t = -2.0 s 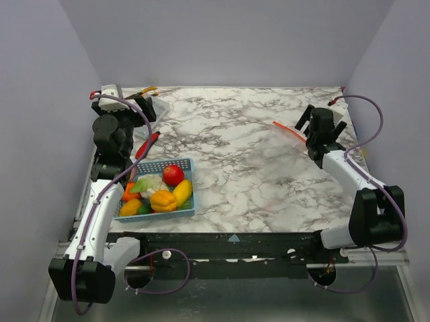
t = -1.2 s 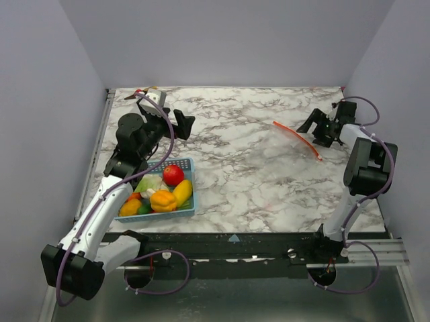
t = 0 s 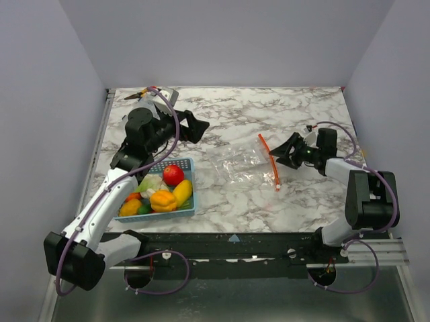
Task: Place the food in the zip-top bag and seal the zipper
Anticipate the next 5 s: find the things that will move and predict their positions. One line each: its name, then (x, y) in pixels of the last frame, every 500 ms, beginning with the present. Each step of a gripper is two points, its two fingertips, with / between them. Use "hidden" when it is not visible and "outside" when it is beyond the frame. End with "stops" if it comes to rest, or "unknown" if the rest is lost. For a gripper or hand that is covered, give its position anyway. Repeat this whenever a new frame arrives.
clear zip-top bag with orange zipper: (245, 166) (244, 167) (243, 167) (238, 167) (232, 166) (226, 166) (238, 142) (252, 133) (244, 137) (238, 136) (233, 138)
robot's left gripper: (188, 114)/(209, 123) (204, 120)/(222, 129) (207, 123)/(225, 132) (208, 126)/(226, 134) (209, 126)/(227, 135) (209, 126)/(227, 135) (210, 127)/(227, 135) (209, 124)/(226, 132) (217, 136)/(228, 136) (222, 142)/(230, 142) (221, 142)/(228, 142)
robot's right gripper: (270, 153)/(276, 160) (271, 154)/(276, 159) (269, 161)/(273, 165) (269, 161)/(270, 163) (259, 162)/(260, 164) (252, 163)/(252, 165) (256, 140)/(256, 140) (272, 133)/(272, 133) (238, 156)/(238, 156) (232, 154)/(232, 154) (224, 156)/(224, 156)

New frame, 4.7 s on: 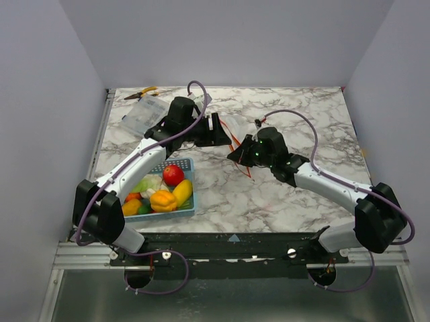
clear zip-top bag with orange zipper: (236, 136) (232, 140) (232, 141) (236, 144) (241, 147) (254, 151) (282, 161) (276, 174) (262, 183) (262, 181) (259, 176)
robot's left gripper: (219, 142)/(231, 141) (222, 142)/(227, 142) (225, 142)/(225, 142) (226, 143)/(227, 143) (231, 144)/(231, 144) (235, 148)/(242, 149) (228, 139)/(239, 146) (214, 161)/(227, 164) (237, 182)/(242, 183) (240, 179)/(241, 179) (229, 176)/(229, 176)
robot's right gripper: (229, 156)/(229, 156) (223, 157)/(223, 157) (223, 158)/(232, 159) (227, 146)/(247, 146) (238, 147)/(247, 147) (258, 148)/(258, 148) (299, 145)/(299, 145) (248, 175)/(248, 175) (242, 172)/(242, 172) (243, 171)/(243, 171) (266, 159)/(266, 159)

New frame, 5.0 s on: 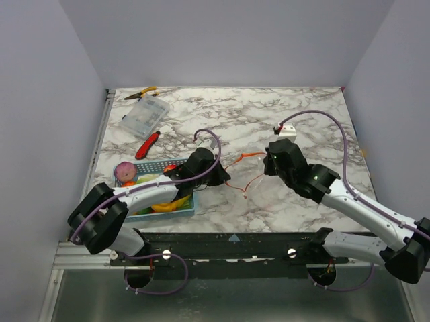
clear zip-top bag with orange zipper: (259, 176) (265, 176) (268, 176) (268, 176) (268, 177) (268, 177) (267, 177) (266, 178) (264, 175) (258, 169) (250, 163)
yellow bell pepper: (163, 201) (163, 201) (163, 201) (163, 201) (163, 201) (163, 200) (162, 199) (200, 191) (231, 184) (238, 182) (238, 184)
robot's left gripper: (229, 176)/(229, 176) (234, 179)/(241, 179) (213, 175)/(228, 178) (155, 193)/(179, 187) (150, 208)/(174, 197) (152, 206)/(175, 196) (154, 201)/(170, 195) (183, 182)/(197, 186) (227, 181)/(234, 186) (228, 184)/(236, 187) (226, 181)/(235, 183)
robot's right gripper: (266, 159)/(266, 159) (260, 160)/(260, 160) (255, 165)/(255, 165) (253, 166)/(253, 166) (252, 168)/(252, 168) (251, 169)/(251, 169) (250, 169)/(250, 169) (249, 170)/(249, 170) (247, 170)/(247, 170) (242, 167)/(242, 167) (236, 168)/(236, 168)

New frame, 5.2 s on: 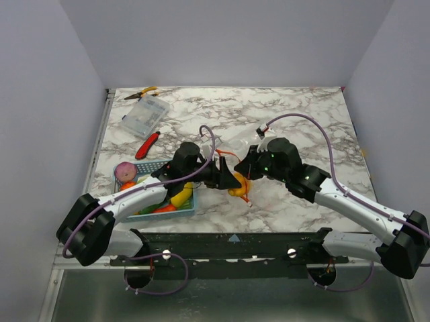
clear zip-top bag with orange zipper: (247, 160) (244, 149) (243, 147) (238, 144) (234, 149) (238, 162) (242, 166) (251, 167) (272, 164) (277, 169) (265, 172)
yellow bell pepper: (239, 184) (236, 180) (230, 175) (222, 170) (218, 168) (221, 169) (232, 178) (253, 176) (266, 174) (282, 175) (276, 175)
robot's left gripper: (232, 183)/(241, 185) (232, 178)/(240, 179) (222, 172)/(229, 175) (218, 169)/(226, 173) (206, 160)/(217, 163) (213, 167)/(224, 168) (212, 168)/(229, 173) (196, 171)/(215, 176) (177, 174)/(200, 179) (173, 178)/(197, 181) (208, 176)/(223, 178)
robot's right gripper: (235, 168)/(235, 168) (231, 167)/(231, 167) (230, 161)/(230, 161) (221, 163)/(221, 163) (222, 163)/(222, 163) (226, 162)/(226, 162) (228, 162)/(228, 162) (236, 163)/(236, 163) (280, 150)/(280, 150) (257, 172)/(257, 172) (246, 164)/(246, 164)

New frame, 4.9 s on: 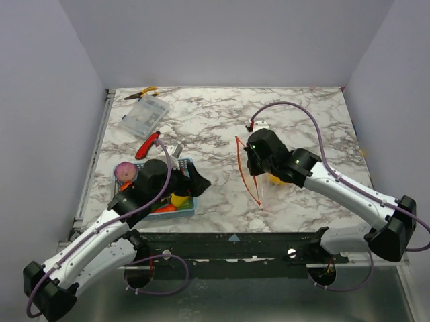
yellow bell pepper: (277, 175) (270, 174) (277, 172) (277, 172) (277, 172) (277, 172) (277, 172) (277, 172) (275, 172) (272, 172) (268, 169)
cauliflower with green leaves: (150, 186) (150, 186) (150, 186) (150, 186) (150, 186) (151, 186) (153, 186) (155, 182) (180, 162) (230, 174) (236, 174)
robot's left gripper: (192, 180)/(210, 183) (238, 171)/(248, 172) (242, 166)/(243, 166) (229, 167)/(242, 168) (181, 172)/(202, 172) (144, 193)/(166, 180) (144, 197)/(158, 180) (147, 189)/(152, 181) (175, 166)/(181, 165) (221, 174)/(224, 177) (228, 174)/(231, 175)
robot's right gripper: (248, 164)/(248, 164) (244, 162)/(244, 162) (280, 152)/(280, 152) (272, 157)/(272, 157) (265, 156)/(265, 156) (264, 158)/(264, 158) (264, 158)/(264, 158) (263, 159)/(263, 159) (260, 159)/(260, 159) (252, 160)/(252, 160) (249, 159)/(249, 159)

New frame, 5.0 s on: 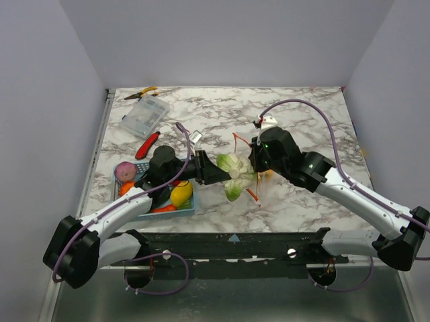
clear zip-top bag with orange zipper: (261, 170) (254, 172) (251, 173) (252, 174) (251, 175) (249, 176) (247, 177) (247, 177) (250, 178) (254, 180) (254, 180)
yellow bell pepper: (268, 169) (263, 173) (261, 177) (265, 180) (263, 180) (261, 184) (260, 187) (263, 187) (271, 187) (275, 187) (277, 187)
cauliflower with green leaves: (236, 174) (232, 172) (232, 171) (235, 173) (236, 173) (238, 178) (241, 183) (243, 184) (247, 182) (251, 183) (252, 184)
robot's left gripper: (228, 174)/(231, 175) (217, 171)/(224, 169) (224, 170)/(231, 169) (226, 170)/(234, 172) (227, 168)/(234, 168) (228, 174)/(235, 179) (223, 171)/(240, 180) (208, 168)/(226, 174) (171, 172)/(195, 173) (167, 195)/(186, 191) (172, 195)/(187, 193)
robot's right gripper: (249, 158)/(249, 158) (241, 159)/(241, 159) (236, 164)/(236, 164) (232, 162)/(232, 162) (232, 161)/(232, 161) (233, 162)/(233, 162) (233, 161)/(233, 161) (239, 160)/(239, 160) (248, 162)/(248, 162) stops

